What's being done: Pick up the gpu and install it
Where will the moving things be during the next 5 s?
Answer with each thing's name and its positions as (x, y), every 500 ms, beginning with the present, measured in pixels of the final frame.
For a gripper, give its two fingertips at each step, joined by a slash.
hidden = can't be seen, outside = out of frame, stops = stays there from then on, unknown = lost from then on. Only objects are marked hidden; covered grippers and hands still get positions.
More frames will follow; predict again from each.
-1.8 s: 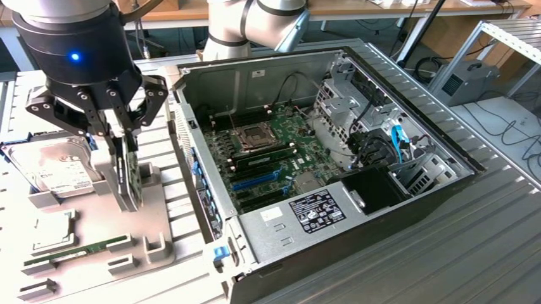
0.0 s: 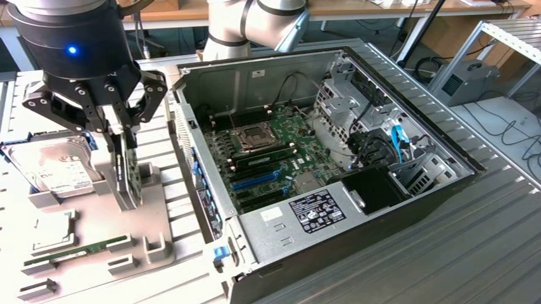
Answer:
graphics card: (126, 164) (126, 163) (125, 163) (125, 162) (124, 160) (124, 160) (124, 159) (123, 158) (123, 156) stops
gripper: (132, 144)/(118, 147) (132, 144)/(117, 146) (131, 143)/(117, 146) (131, 142)/(117, 144) (131, 141)/(116, 144) (131, 141)/(116, 143) (130, 140)/(116, 142) (130, 139)/(115, 141) (130, 138)/(115, 141) (129, 137)/(114, 139) (128, 134)/(113, 137)

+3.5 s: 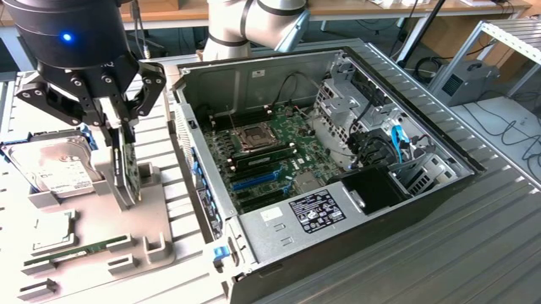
graphics card: (123, 158) (123, 156) (123, 155) (122, 153) (122, 152) (121, 151) (121, 149) (121, 148) stops
gripper: (130, 139)/(115, 141) (130, 138)/(115, 141) (129, 137)/(114, 139) (128, 134)/(113, 137) (128, 133)/(113, 135) (128, 132)/(112, 134) (127, 131)/(112, 133) (127, 130)/(112, 132) stops

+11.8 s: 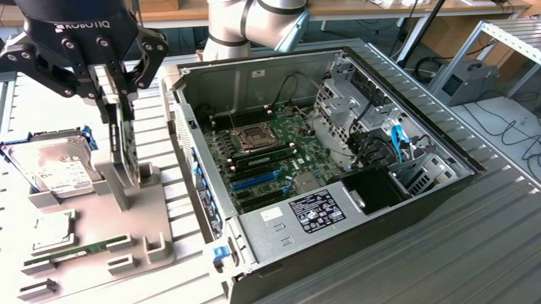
graphics card: (121, 135) (122, 135) (123, 134) (125, 134) (126, 134) (129, 134) (139, 133) (158, 130) (163, 130) (166, 129) (169, 128)
gripper: (129, 116)/(113, 119) (130, 116)/(114, 119) (131, 116)/(115, 119) (133, 116)/(117, 119) (134, 116)/(118, 119) (135, 116)/(119, 119) (144, 117)/(129, 119) (165, 114)/(150, 116) (169, 113)/(154, 116) (171, 113)/(156, 115) (174, 113)/(160, 115)

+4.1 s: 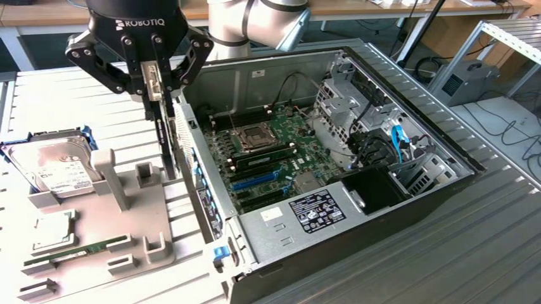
graphics card: (163, 130) (167, 129) (170, 128) (173, 128) (175, 128) (178, 127) (180, 127) (182, 127) (185, 127) (187, 127) (190, 126)
gripper: (170, 113)/(155, 115) (171, 113)/(157, 115) (175, 113)/(160, 115) (178, 112)/(163, 115) (180, 112)/(166, 114) (183, 112)/(168, 114) (185, 112)/(171, 114) (188, 111)/(173, 113) (190, 111)/(175, 113) (192, 111)/(178, 113) (194, 111)/(180, 113)

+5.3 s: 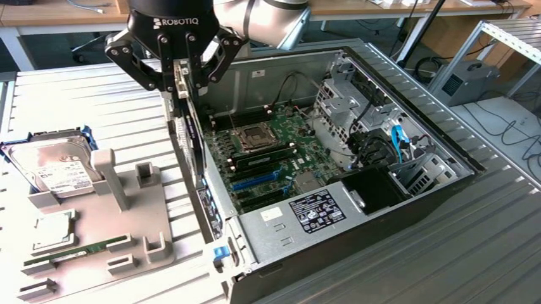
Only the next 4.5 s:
graphics card: (191, 126) (194, 126) (197, 125) (200, 125) (203, 124) (206, 124) (209, 123) (211, 123) stops
gripper: (195, 110)/(181, 113) (197, 110)/(183, 112) (200, 110)/(186, 112) (203, 110)/(189, 112) (205, 109)/(192, 111) (208, 109)/(195, 111) (210, 109)/(197, 111) (212, 108)/(198, 110) stops

